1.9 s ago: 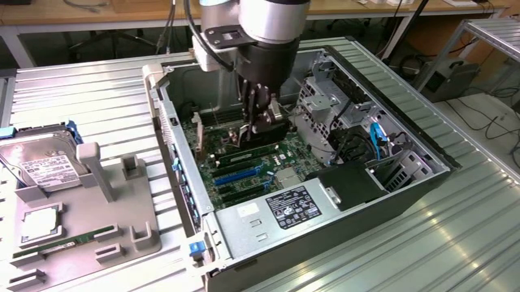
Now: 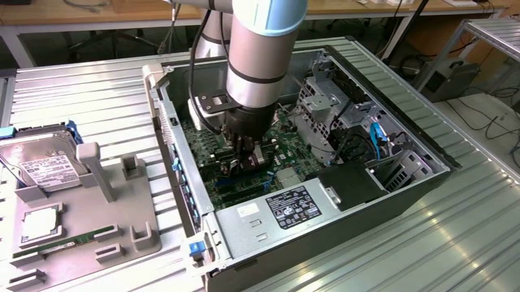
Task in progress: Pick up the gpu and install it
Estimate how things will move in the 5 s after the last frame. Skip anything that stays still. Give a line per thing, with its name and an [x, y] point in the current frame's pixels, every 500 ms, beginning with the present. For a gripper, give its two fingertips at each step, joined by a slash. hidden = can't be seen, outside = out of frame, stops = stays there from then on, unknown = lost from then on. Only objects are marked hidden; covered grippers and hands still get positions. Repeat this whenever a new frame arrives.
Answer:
robot gripper: [242, 162]/[240, 157] [242, 162]/[239, 156] [241, 162]/[238, 154] [241, 162]/[237, 153] [240, 161]/[236, 152] [236, 159]/[233, 154] [231, 160]/[229, 156] stops

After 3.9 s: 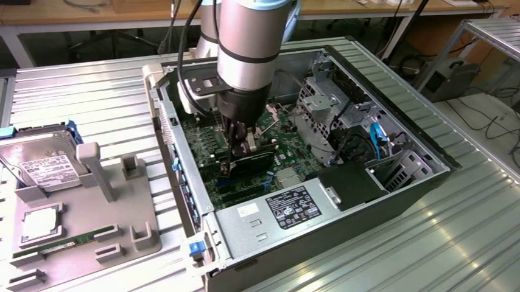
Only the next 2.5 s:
robot gripper: [230, 161]/[228, 158] [229, 162]/[228, 159] [229, 163]/[227, 159] [229, 162]/[228, 158] [230, 155]/[228, 152] [230, 149]/[228, 146]

